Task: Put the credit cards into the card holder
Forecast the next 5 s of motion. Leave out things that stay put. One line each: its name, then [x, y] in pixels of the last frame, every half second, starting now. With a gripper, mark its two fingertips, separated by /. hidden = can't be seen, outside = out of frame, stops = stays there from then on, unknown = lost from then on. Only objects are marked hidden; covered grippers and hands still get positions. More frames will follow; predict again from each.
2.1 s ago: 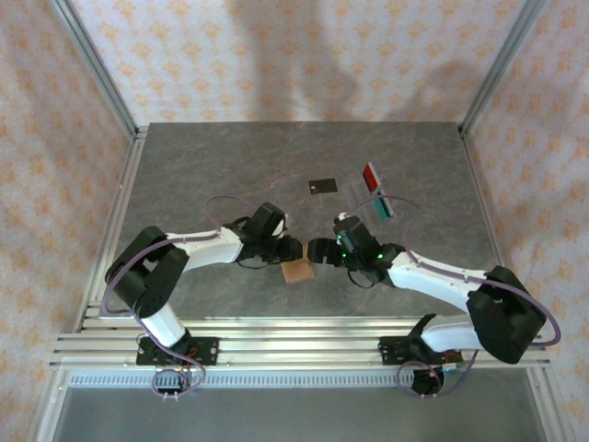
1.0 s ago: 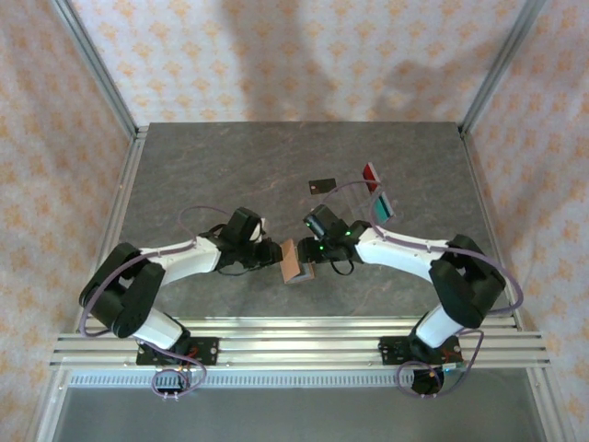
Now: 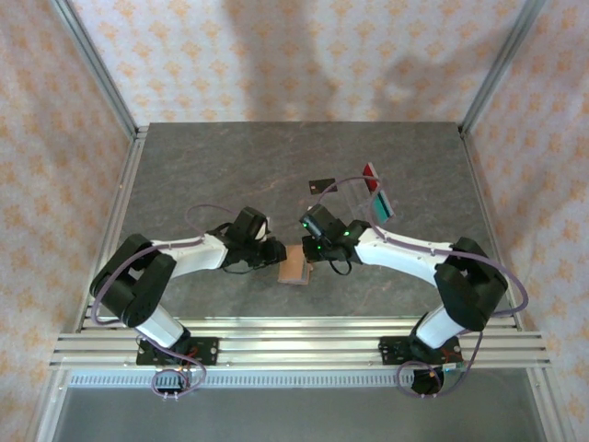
robot's left gripper: [281, 259]/[286, 258] [282, 259]/[287, 258] [284, 259]/[290, 258] [287, 263]/[293, 261] [290, 262]/[296, 259] [285, 269]/[289, 267] [285, 274]/[291, 271] stops
robot's right gripper: [310, 250]/[314, 249] [303, 258]/[314, 256] [313, 259]/[313, 259] [314, 261]/[314, 261] [307, 262]/[307, 262] stops

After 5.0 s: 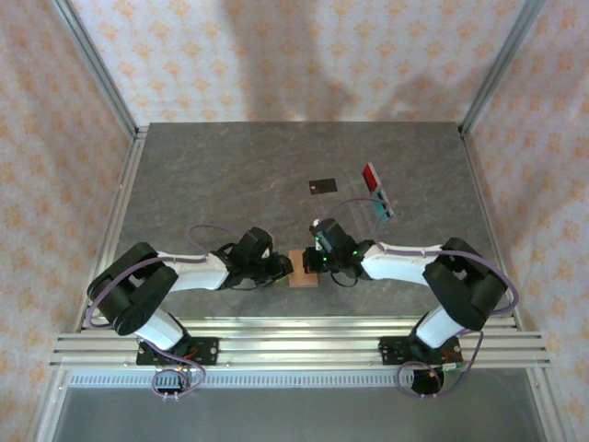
robot's left gripper: [288, 274]/[293, 271] [288, 274]/[293, 271] [288, 273]/[293, 270] [289, 271]/[294, 268] [291, 268]/[297, 266] [294, 271]/[300, 269] [308, 265]/[314, 263] [311, 266]/[314, 265] [311, 266]/[318, 264] [312, 265]/[319, 263] [316, 263]/[323, 261]
robot's right gripper: [305, 261]/[305, 261] [307, 265]/[307, 265] [303, 265]/[304, 265] [303, 269]/[310, 266] [315, 260]/[320, 259] [323, 269]/[328, 269] [326, 271]/[334, 272] [320, 282]/[328, 284] [317, 284]/[322, 285] [327, 269]/[333, 273] [336, 271]/[342, 274]

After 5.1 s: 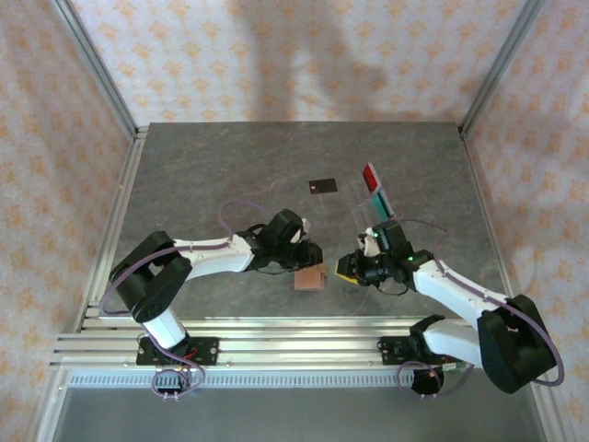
robot's left gripper: [317, 262]/[323, 260] [312, 265]/[321, 263] [317, 266]/[320, 266] [317, 266]/[321, 266] [319, 266]/[320, 266] [320, 266]/[320, 266] [321, 265]/[321, 265] [313, 269]/[313, 269] stops
robot's right gripper: [336, 271]/[342, 275] [337, 271]/[342, 274] [337, 271]/[342, 274] [337, 271]/[342, 275] [330, 280]/[338, 285] [318, 281]/[325, 286] [316, 283]/[318, 284] [320, 285]/[320, 285] stops

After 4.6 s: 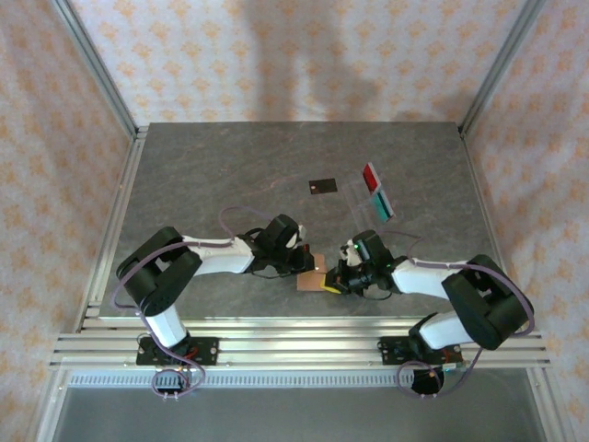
robot's right gripper: [324, 285]/[324, 285] [324, 285]/[324, 285] [324, 286]/[324, 286] [323, 286]/[323, 286] [322, 285]/[324, 286] [324, 266]/[325, 267] [319, 269]/[319, 269] stops

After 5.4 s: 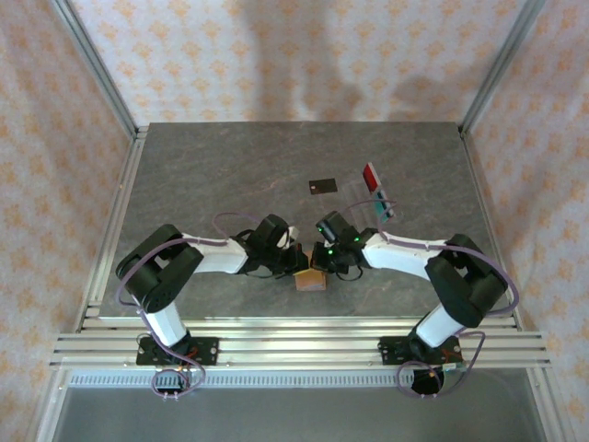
robot's right gripper: [318, 269]/[318, 269] [321, 267]/[330, 269] [325, 286]/[335, 288] [312, 276]/[323, 280] [317, 283]/[317, 283] [322, 284]/[322, 284] [311, 273]/[320, 278] [310, 277]/[317, 282] [309, 277]/[315, 281] [312, 280]/[313, 281] [313, 281]/[313, 281]

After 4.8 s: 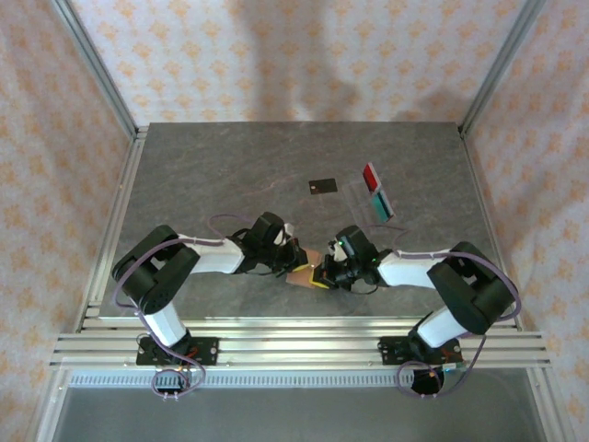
robot's left gripper: [309, 263]/[309, 263] [305, 263]/[305, 263] [303, 264]/[303, 264] [303, 266]/[303, 266] [304, 266]/[304, 266] [304, 266]/[304, 266] [304, 266]/[304, 266] [304, 266]/[304, 266] [303, 261]/[307, 259] [247, 195]/[277, 191] [173, 224]/[210, 225]
robot's right gripper: [313, 281]/[313, 281] [313, 281]/[313, 281] [313, 281]/[313, 281] [313, 272]/[316, 274] [311, 267]/[311, 267] [310, 266]/[310, 266] [308, 265]/[308, 265] [309, 266]/[309, 266] [317, 266]/[317, 266] [341, 212]/[366, 213] [406, 226]/[441, 235]

